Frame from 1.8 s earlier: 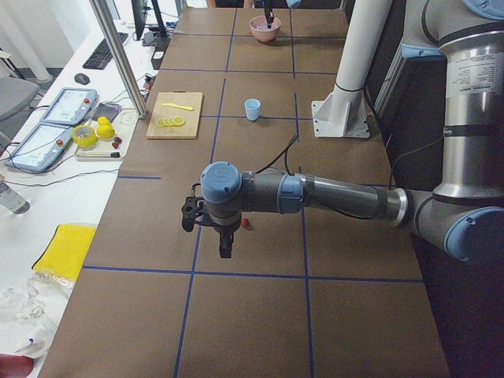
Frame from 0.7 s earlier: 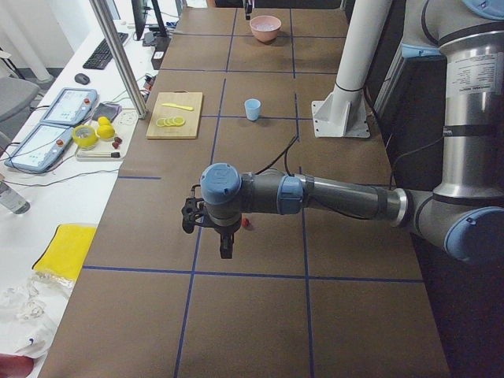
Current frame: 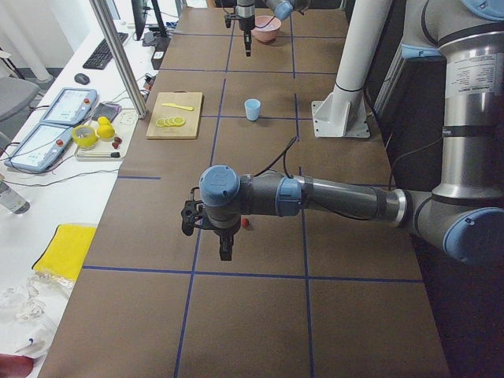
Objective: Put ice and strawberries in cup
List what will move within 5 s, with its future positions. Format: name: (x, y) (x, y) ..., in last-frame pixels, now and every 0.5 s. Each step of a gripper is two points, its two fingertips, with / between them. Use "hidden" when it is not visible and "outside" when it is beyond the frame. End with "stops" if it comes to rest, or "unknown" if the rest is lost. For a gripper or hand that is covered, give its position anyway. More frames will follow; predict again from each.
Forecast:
robot's left gripper: (228, 255)/(230, 226) (229, 256)/(230, 227) (229, 258)/(231, 229) (229, 258)/(230, 229) (228, 258)/(230, 229) (228, 257)/(230, 228) (230, 241)/(231, 214) (239, 224)/(238, 201) (249, 222)/(247, 201) (251, 224)/(249, 204) (249, 226)/(247, 207)
robot's right gripper: (248, 59)/(248, 57) (251, 84)/(251, 81) (252, 99)/(252, 96) (252, 103)/(252, 100) (252, 102)/(252, 99) (253, 102)/(253, 91) (249, 78)/(249, 67) (239, 54)/(237, 44) (234, 32)/(231, 23) (235, 19)/(231, 11) (237, 15)/(234, 7)

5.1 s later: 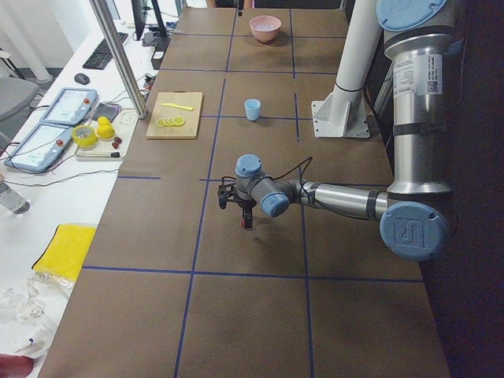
red strawberry: (245, 223) (245, 223) (245, 223) (245, 223) (245, 223) (245, 223) (245, 223) (243, 213) (239, 192) (235, 146) (242, 128)
robot's left gripper: (248, 227)/(246, 208) (247, 229)/(246, 211) (247, 229)/(246, 213) (247, 229)/(246, 214) (247, 229)/(246, 216) (247, 228)/(246, 217) (246, 228)/(245, 218) (242, 222)/(242, 216) (239, 194)/(238, 188) (235, 149)/(234, 144) (243, 126)/(242, 121)

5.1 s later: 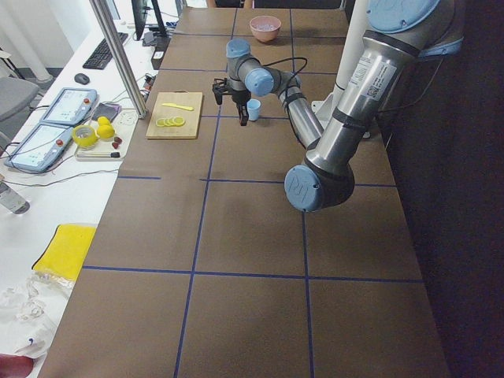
red strawberry: (243, 123) (249, 112) (252, 105) (252, 103) (253, 102) (253, 102) (253, 104) stops
robot's left gripper: (245, 122)/(244, 118) (251, 111)/(250, 107) (254, 105)/(253, 100) (250, 104)/(249, 99) (253, 103)/(252, 99) (253, 103)/(252, 98) (253, 105)/(251, 92) (248, 108)/(246, 94) (239, 118)/(238, 103) (218, 141)/(222, 126) (197, 178)/(205, 160)

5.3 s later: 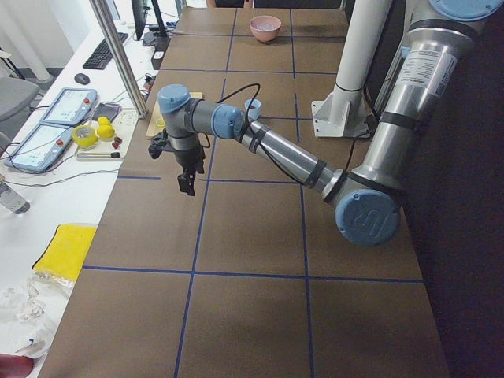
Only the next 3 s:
robot's left gripper: (192, 207)/(201, 185) (199, 264)/(208, 236) (206, 280)/(213, 251) (205, 285)/(210, 256) stops

